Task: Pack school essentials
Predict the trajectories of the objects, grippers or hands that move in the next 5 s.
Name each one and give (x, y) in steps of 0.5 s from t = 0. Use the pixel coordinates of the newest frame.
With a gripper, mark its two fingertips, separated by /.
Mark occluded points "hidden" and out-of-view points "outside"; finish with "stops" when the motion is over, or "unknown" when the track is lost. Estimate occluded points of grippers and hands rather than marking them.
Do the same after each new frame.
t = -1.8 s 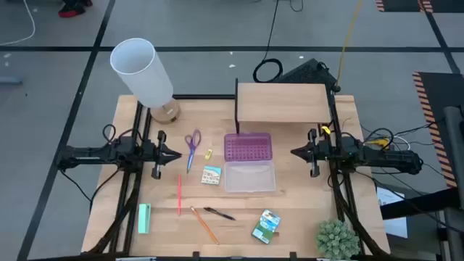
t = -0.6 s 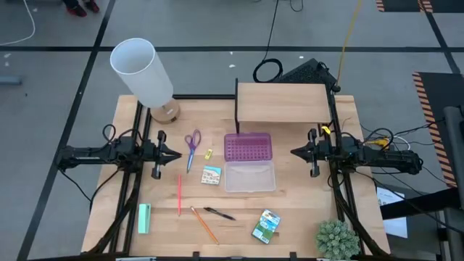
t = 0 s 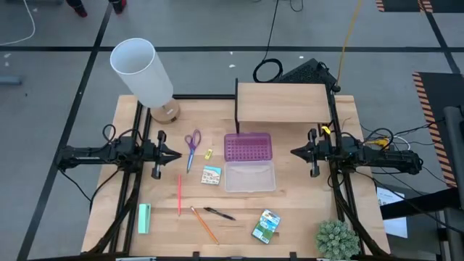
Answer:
robot's left gripper: (182, 155)/(182, 157) (182, 155)/(182, 157) (182, 155)/(182, 157) (182, 155)/(182, 157) (182, 155)/(182, 157) (182, 155)/(182, 157) (182, 155)/(182, 157) (182, 155)/(182, 157) (182, 155)/(182, 157) (181, 148)/(181, 150) (175, 146)/(174, 147)
robot's right gripper: (290, 153)/(290, 153) (290, 153)/(290, 153) (290, 153)/(290, 153) (290, 153)/(290, 153) (290, 153)/(290, 153) (295, 141)/(295, 141) (297, 130)/(297, 130) (299, 123)/(299, 123) (290, 127)/(290, 127) (282, 131)/(282, 131) (276, 135)/(276, 135)

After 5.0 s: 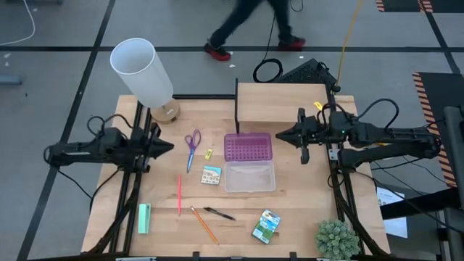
robot's left gripper: (175, 146)/(174, 147) (179, 139)/(179, 141) (204, 146)/(204, 148) (215, 150)/(215, 152) (213, 155)/(214, 163) (200, 158)/(205, 165) (188, 151)/(198, 157) (185, 152)/(194, 159) (188, 153)/(196, 158) (187, 156)/(195, 161) (191, 158)/(194, 160)
robot's right gripper: (276, 135)/(276, 135) (274, 139)/(274, 139) (274, 139)/(274, 139) (268, 134)/(268, 134) (262, 144)/(262, 144) (261, 146)/(261, 146) (261, 151)/(261, 151) (262, 154)/(262, 154) (262, 155)/(262, 155) stops

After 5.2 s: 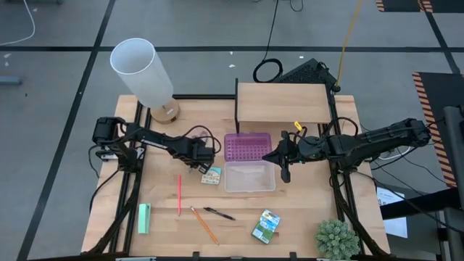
purple scissors: (196, 150) (197, 152) (200, 151) (201, 152) (202, 151) (203, 151) (203, 151) (203, 150) (204, 146) (209, 145) (221, 160)
robot's left gripper: (191, 158)/(194, 160) (192, 158)/(194, 160) (193, 158)/(195, 160) (195, 158)/(197, 161) (211, 149)/(213, 152) (211, 145)/(218, 151) (211, 145)/(216, 151) (215, 147)/(216, 148) (212, 137)/(212, 138) (218, 149)/(218, 150) (218, 169)/(218, 171)
robot's right gripper: (262, 158)/(262, 158) (262, 158)/(262, 158) (262, 158)/(262, 158) (262, 158)/(262, 158) (262, 158)/(262, 158) (262, 158)/(262, 158) (262, 158)/(262, 158) (262, 158)/(262, 158) (262, 155)/(262, 155) (258, 151)/(258, 151) (251, 168)/(250, 160)

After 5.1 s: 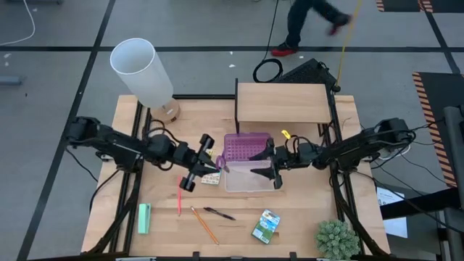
purple scissors: (223, 162) (236, 165) (239, 159) (239, 157) (234, 155) (229, 153) (206, 174) (191, 178) stops
robot's left gripper: (221, 170)/(220, 171) (235, 173)/(235, 174) (239, 164)/(239, 165) (241, 163)/(240, 166) (232, 148)/(231, 162) (222, 148)/(221, 162) (221, 148)/(221, 162) (204, 153)/(206, 165) (197, 169)/(197, 182) (196, 172)/(196, 187) (197, 176)/(197, 182)
robot's right gripper: (250, 170)/(248, 159) (240, 177)/(237, 164) (234, 171)/(234, 161) (234, 167)/(234, 165) (238, 164)/(238, 163) (240, 163)/(240, 163) stops

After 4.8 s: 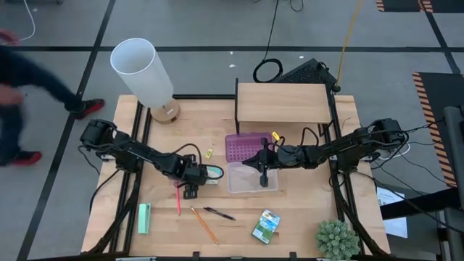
purple scissors: (188, 178) (187, 179) (186, 178) (192, 173) (207, 166) (221, 164) (227, 164) stops
robot's left gripper: (197, 173)/(197, 184) (197, 177)/(197, 180) (196, 175)/(196, 178) (198, 171)/(198, 174) (214, 159)/(214, 163) (223, 157)/(223, 160) (229, 159)/(229, 163) (230, 159)/(230, 163) (230, 159)/(230, 163) (231, 157)/(230, 167) (229, 156)/(229, 168)

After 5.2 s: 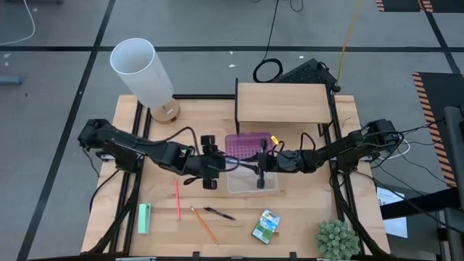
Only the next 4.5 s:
purple scissors: (228, 165) (231, 168) (246, 174) (252, 173) (252, 172) (251, 172) (250, 173) stops
robot's left gripper: (225, 152)/(225, 164) (206, 141)/(208, 152) (197, 138)/(201, 149) (198, 138)/(202, 150) (200, 139)/(204, 150) stops
robot's right gripper: (240, 163)/(240, 161) (246, 166)/(246, 164) (265, 172)/(265, 170) (268, 171)/(269, 170) (269, 171)/(269, 169) (267, 172)/(267, 170) (266, 175)/(267, 169) (274, 180)/(274, 173) (280, 177)/(280, 175) (276, 177)/(276, 177)

